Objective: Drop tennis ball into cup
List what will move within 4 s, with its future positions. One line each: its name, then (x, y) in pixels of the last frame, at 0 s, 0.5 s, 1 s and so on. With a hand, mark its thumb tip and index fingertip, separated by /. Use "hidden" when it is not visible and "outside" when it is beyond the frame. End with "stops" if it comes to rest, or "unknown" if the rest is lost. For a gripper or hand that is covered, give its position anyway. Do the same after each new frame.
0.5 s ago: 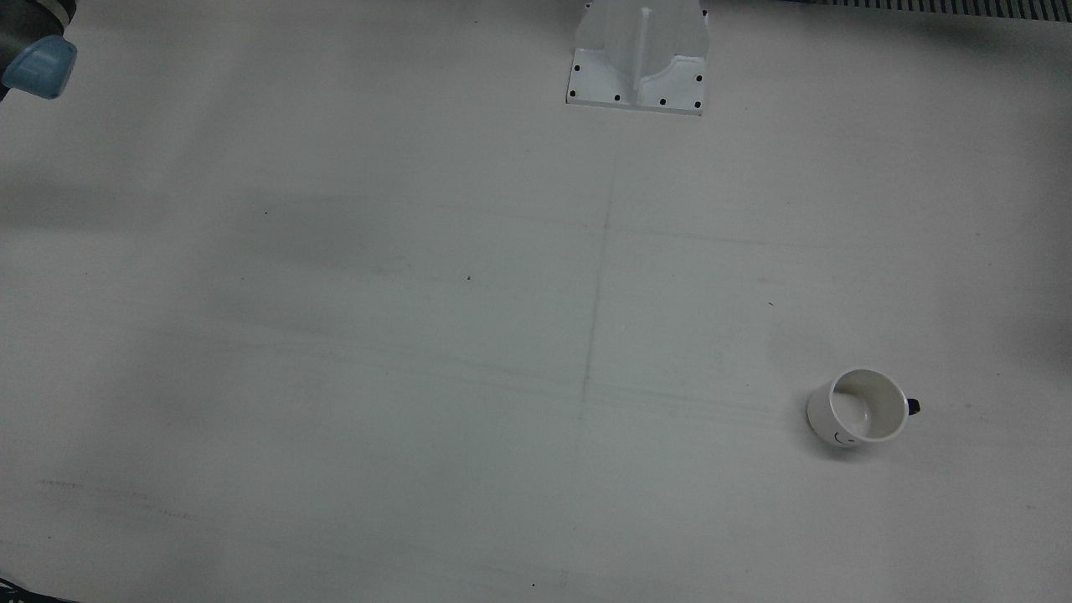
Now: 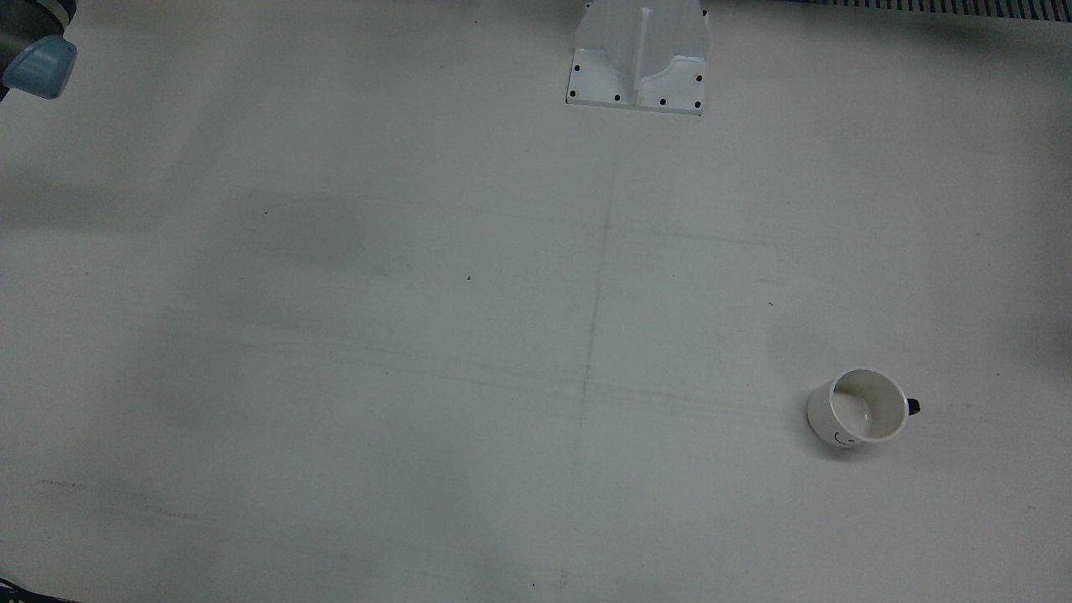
yellow tennis ball: hidden hidden (1070, 399) (1034, 395) (981, 390) (928, 385) (898, 396) (874, 404) (859, 405)
robot hand: outside outside (1069, 357)/(1045, 395) (1028, 356)/(999, 416) (970, 355)/(935, 446) (913, 353)/(871, 475) (905, 348)/(869, 479) (906, 348)/(873, 481) (920, 355)/(884, 482)

